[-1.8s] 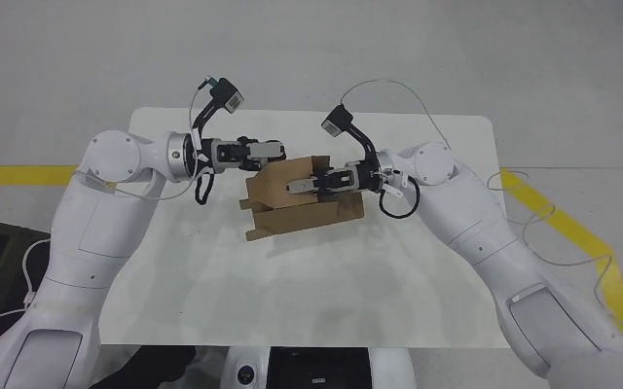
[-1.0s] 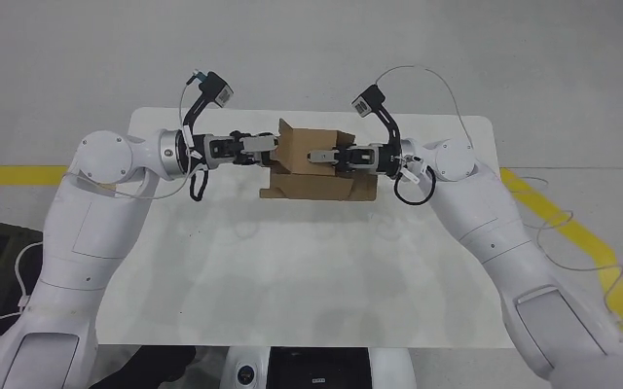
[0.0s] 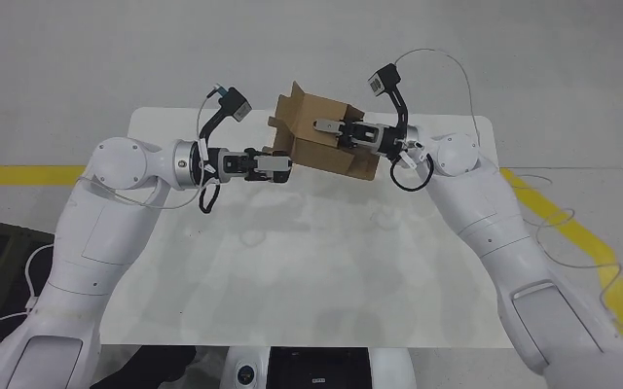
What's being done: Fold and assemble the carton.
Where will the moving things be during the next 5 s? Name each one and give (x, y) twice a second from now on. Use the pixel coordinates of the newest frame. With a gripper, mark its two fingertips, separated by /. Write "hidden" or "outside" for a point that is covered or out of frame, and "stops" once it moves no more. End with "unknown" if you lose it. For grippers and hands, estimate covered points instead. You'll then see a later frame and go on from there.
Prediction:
brown cardboard carton: (320, 134) (309, 130) (308, 133) (314, 138) (339, 150) (338, 151) (338, 153) (335, 154) (326, 157) (333, 145) (344, 128)
robot's left gripper: (291, 168)/(290, 164) (296, 172)/(297, 169) (294, 169)/(295, 165) (289, 166)/(288, 163) (259, 146)/(270, 141) (264, 161)/(286, 153) (274, 163)/(295, 157) (277, 164)/(296, 159) (278, 163)/(296, 157) (278, 162)/(295, 155) (278, 168)/(297, 165)
robot's right gripper: (313, 124)/(313, 124) (301, 126)/(301, 126) (290, 140)/(290, 140) (306, 136)/(306, 136) (336, 144)/(336, 144) (342, 148)/(342, 148) (332, 148)/(332, 148) (324, 152)/(324, 152) (316, 162)/(316, 162) (320, 156)/(320, 156) (344, 110)/(344, 110)

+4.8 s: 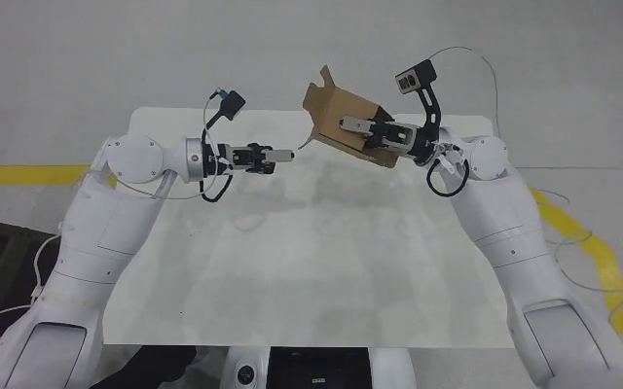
brown cardboard carton: (349, 124) (337, 134) (325, 145) (317, 151) (317, 150) (322, 156) (319, 173) (317, 168) (317, 161) (312, 165) (319, 160)
robot's left gripper: (275, 161)/(293, 155) (281, 168)/(301, 166) (273, 158)/(291, 151) (277, 162)/(294, 158) (278, 165)/(295, 161) (271, 157)/(287, 151) (254, 142)/(271, 128) (263, 147)/(279, 138) (271, 158)/(287, 155) (271, 159)/(288, 155) (268, 156)/(284, 151)
robot's right gripper: (339, 123)/(339, 123) (332, 121)/(332, 122) (311, 152)/(311, 152) (305, 158)/(305, 158) (305, 155)/(305, 155) (315, 152)/(314, 152) (311, 189)/(311, 189) (309, 168)/(309, 168) (304, 167)/(304, 167) (301, 171)/(301, 171) (305, 166)/(305, 166)

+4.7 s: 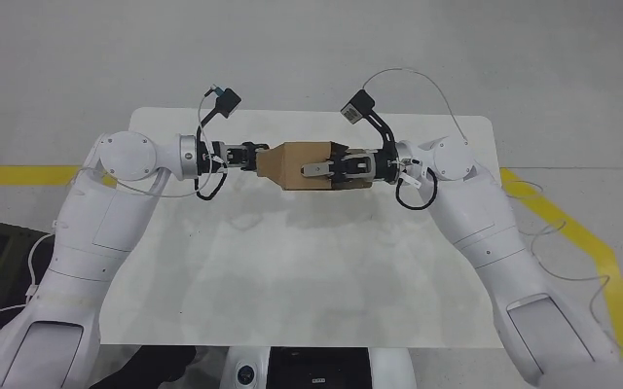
brown cardboard carton: (311, 166) (324, 157) (324, 160) (321, 158) (322, 154) (319, 154) (317, 155) (318, 155) (318, 155) (323, 158) (328, 161)
robot's left gripper: (271, 159)/(287, 155) (254, 143)/(267, 132) (262, 144)/(278, 140) (258, 146)/(284, 145) (257, 147)/(280, 143) (260, 149)/(279, 141) (260, 152)/(278, 140) (267, 156)/(285, 149) (276, 163)/(289, 155) (285, 168)/(296, 161) (283, 163)/(296, 157)
robot's right gripper: (301, 172)/(301, 172) (315, 159)/(315, 159) (314, 162)/(314, 163) (311, 160)/(311, 160) (311, 157)/(311, 157) stops

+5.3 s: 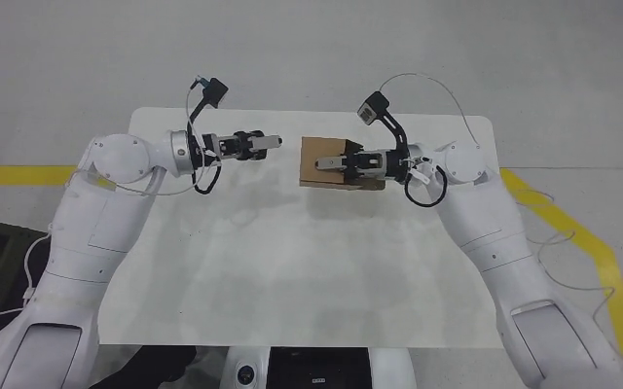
brown cardboard carton: (331, 163) (331, 182) (329, 196) (327, 201) (328, 200) (329, 199) (329, 199) (329, 199) (325, 203) (321, 207) (320, 209)
robot's left gripper: (267, 145)/(280, 141) (255, 133)/(279, 155) (246, 127)/(275, 159) (244, 122)/(274, 171) (264, 137)/(284, 199) (287, 161)/(298, 223) (300, 169)/(309, 229) (305, 170)/(315, 227) stops
robot's right gripper: (315, 164)/(315, 164) (316, 189)/(316, 189) (311, 198)/(312, 198) (319, 183)/(326, 197) (346, 181)/(345, 190) (353, 196)/(353, 198) (353, 202)/(355, 205) (350, 209)/(348, 217) (336, 204)/(331, 212) (322, 200)/(320, 211) (334, 198)/(329, 209)

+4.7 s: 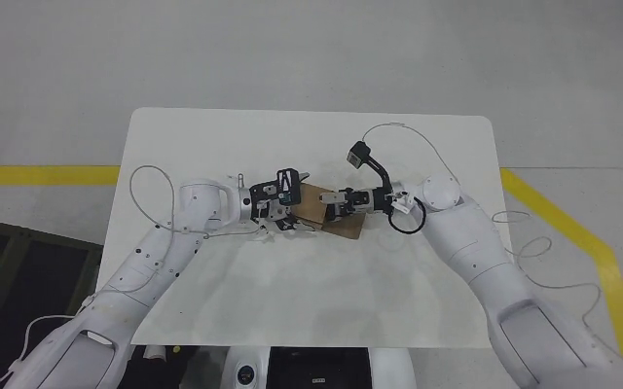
robot's right gripper: (322, 198)/(320, 209) (346, 200)/(340, 211) (354, 188)/(348, 197) (334, 204)/(335, 211) (332, 207)/(330, 217) (330, 195)/(326, 211) (331, 192)/(329, 208) (334, 200)/(332, 216) (333, 192)/(329, 209) (323, 188)/(318, 207) (316, 186)/(312, 204)

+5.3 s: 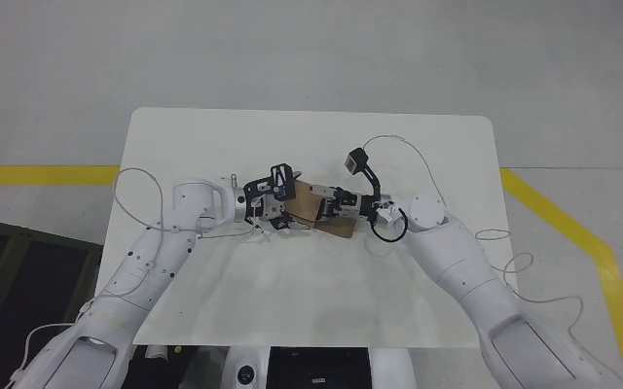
robot's right gripper: (312, 188)/(309, 206) (321, 188)/(319, 204) (348, 195)/(348, 209) (354, 214)/(357, 231) (349, 205)/(350, 222) (355, 194)/(347, 209) (357, 186)/(339, 203) (338, 187)/(327, 202) (329, 186)/(322, 200) (322, 191)/(321, 201) (324, 195)/(325, 201)

